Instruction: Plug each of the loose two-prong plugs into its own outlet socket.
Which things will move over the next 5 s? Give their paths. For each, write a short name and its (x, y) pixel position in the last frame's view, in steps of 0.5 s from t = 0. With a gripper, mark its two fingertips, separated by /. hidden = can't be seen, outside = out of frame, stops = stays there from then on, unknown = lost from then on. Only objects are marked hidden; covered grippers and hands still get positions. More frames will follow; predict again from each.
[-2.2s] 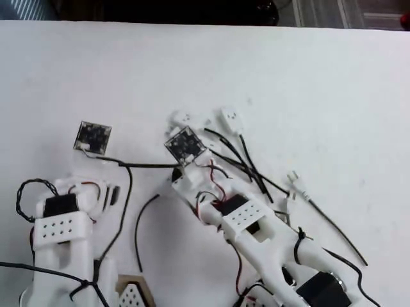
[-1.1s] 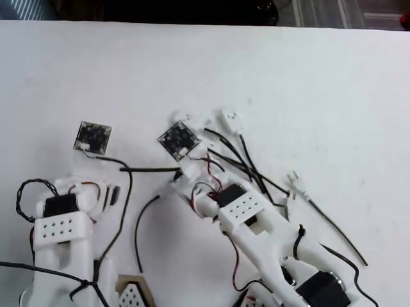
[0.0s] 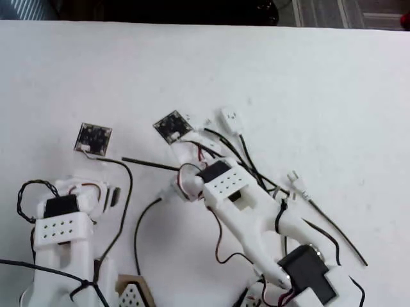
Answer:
white outlet socket with black cord: (170, 196) (184, 159) (199, 122) (248, 84) (263, 85) (264, 87) (265, 83) stops
white two-prong plug with black cord: (172, 168) (195, 137) (218, 106) (271, 74) (280, 64) (274, 60) stops
right gripper: (183, 177)/(191, 169) (203, 146)/(211, 138) (222, 116)/(231, 107) (271, 88)/(280, 85) (278, 83)/(292, 83) (239, 102)/(259, 99) (185, 137)/(205, 128) (181, 143)/(200, 135) (206, 139)/(222, 141) (206, 139)/(222, 141) (216, 134)/(229, 138)

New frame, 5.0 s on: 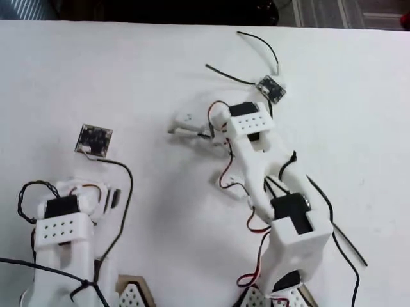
right gripper: (216, 134)/(229, 138) (219, 132)/(233, 136) (224, 129)/(239, 132) (221, 129)/(236, 132) (217, 130)/(231, 133) (224, 128)/(238, 132) (253, 136)/(267, 139) (277, 166)/(292, 169) (286, 181)/(299, 180) (287, 176)/(299, 176) (281, 148)/(291, 148)

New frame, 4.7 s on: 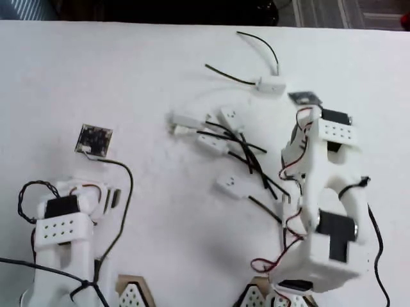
white two-prong plug with black cord: hidden hidden hidden hidden (284, 167) (286, 177) (291, 176) (295, 175) (298, 175) (309, 175) (325, 172)
right gripper: (287, 171)/(298, 171) (277, 132)/(287, 132) (282, 126)/(292, 127) (287, 119)/(296, 122) (297, 131)/(306, 135) (298, 170)/(308, 171) (305, 178)/(314, 174) (313, 178)/(321, 172) (315, 185)/(323, 175) (324, 185)/(331, 177) (335, 185)/(342, 178)

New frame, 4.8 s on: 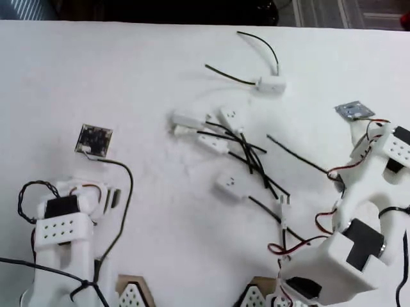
white two-prong plug with black cord: (327, 173) (321, 171) (316, 169) (315, 169) (315, 171) (314, 178) (314, 182) (316, 183) (317, 183) (317, 184) (314, 190)
right gripper: (338, 185)/(345, 178) (330, 185)/(337, 177) (322, 184)/(330, 177) (322, 186)/(330, 179) (323, 190)/(332, 181) (324, 194)/(334, 186) (326, 196)/(336, 189) (329, 197)/(340, 192) (331, 198)/(342, 193) (328, 201)/(338, 195) (324, 206)/(333, 200)

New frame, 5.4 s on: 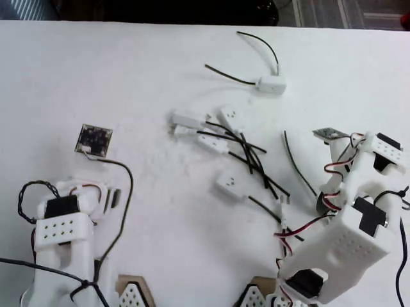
white two-prong plug with black cord: (313, 191) (299, 177) (286, 164) (254, 151) (200, 147) (178, 150) (186, 154) (194, 158) (226, 150) (265, 140) (303, 130)
left gripper: (116, 196)/(108, 195) (116, 196)/(108, 195) (116, 196)/(108, 195) (119, 189)/(110, 188) (135, 171)/(126, 172) (158, 165)/(148, 164) (169, 171)/(159, 169) (180, 177)/(170, 173) (187, 171)/(176, 166) (194, 163)/(182, 156) (201, 154)/(187, 146)
right gripper: (320, 210)/(328, 205) (306, 199)/(314, 193) (292, 187)/(300, 182) (259, 176)/(268, 171) (204, 171)/(214, 166) (178, 173)/(190, 168) (179, 175)/(191, 170) (181, 177)/(193, 173) (210, 163)/(222, 162) (246, 146)/(258, 147) (282, 128)/(294, 133)

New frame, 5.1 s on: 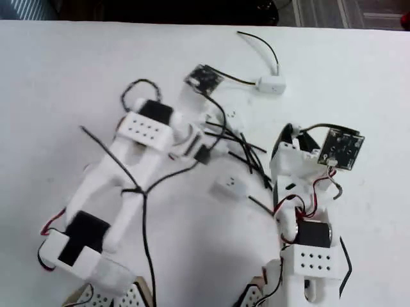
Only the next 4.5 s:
white two-prong plug with black cord: (311, 128) (314, 128) (314, 128) (314, 128) (314, 128) (314, 128) (303, 129) (290, 131) (277, 133) (240, 130)
white outlet socket with black cord: (240, 190) (240, 190) (240, 189) (221, 192) (184, 180) (161, 167) (161, 166) (167, 167) (172, 167) (173, 168)
white two-prong plug with black cord: (284, 221) (284, 221) (284, 221) (275, 220) (273, 219) (273, 219) hidden hidden hidden hidden
left gripper: (202, 152)/(188, 144) (239, 174)/(219, 164) (242, 182)/(223, 171) (229, 192)/(216, 178) (189, 185)/(183, 168) (166, 174)/(160, 157) (157, 163)/(150, 147) (150, 153)/(142, 137) (144, 143)/(135, 127) (120, 144)/(110, 136)
right gripper: (289, 125)/(301, 130) (293, 123)/(306, 129) (293, 123)/(306, 129) (293, 123)/(306, 129) (293, 123)/(306, 129) (293, 123)/(306, 129) (284, 128)/(296, 132) (272, 133)/(284, 136) (260, 138)/(273, 141) (226, 150)/(241, 147)

